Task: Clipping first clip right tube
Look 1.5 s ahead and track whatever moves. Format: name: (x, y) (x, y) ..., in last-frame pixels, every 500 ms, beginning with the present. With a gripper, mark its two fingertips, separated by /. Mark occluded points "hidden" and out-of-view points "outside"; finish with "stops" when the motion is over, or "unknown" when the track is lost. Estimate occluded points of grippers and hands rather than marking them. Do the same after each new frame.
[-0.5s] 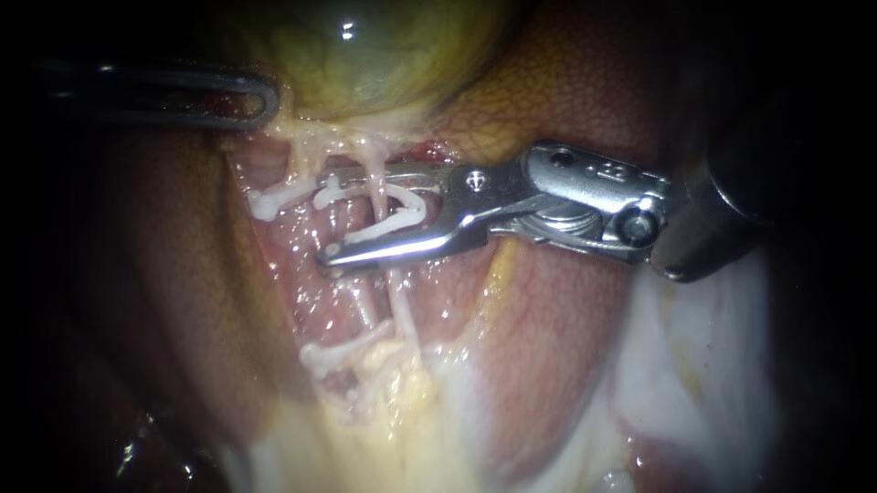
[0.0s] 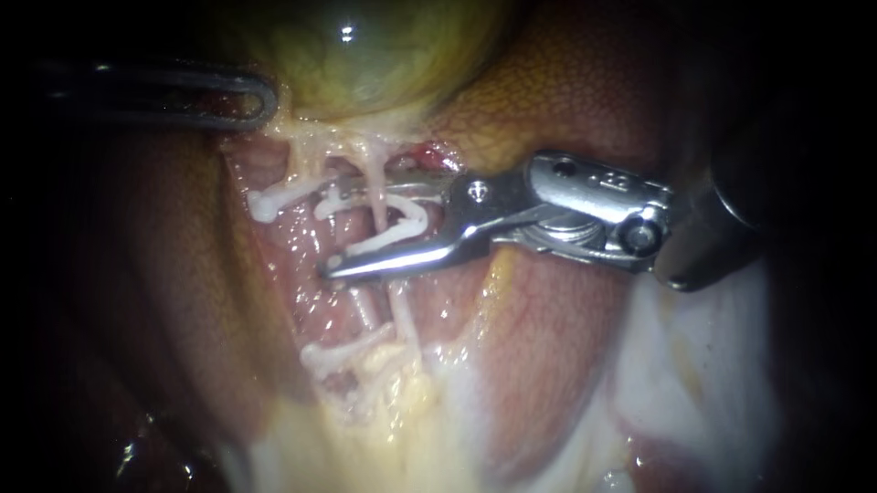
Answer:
white surgical clip: (377, 222) (370, 311) (374, 360) (367, 357)
right gripper: (330, 189)/(323, 270) (321, 281)/(317, 364) (318, 333)/(327, 409) (308, 351)/(312, 392)

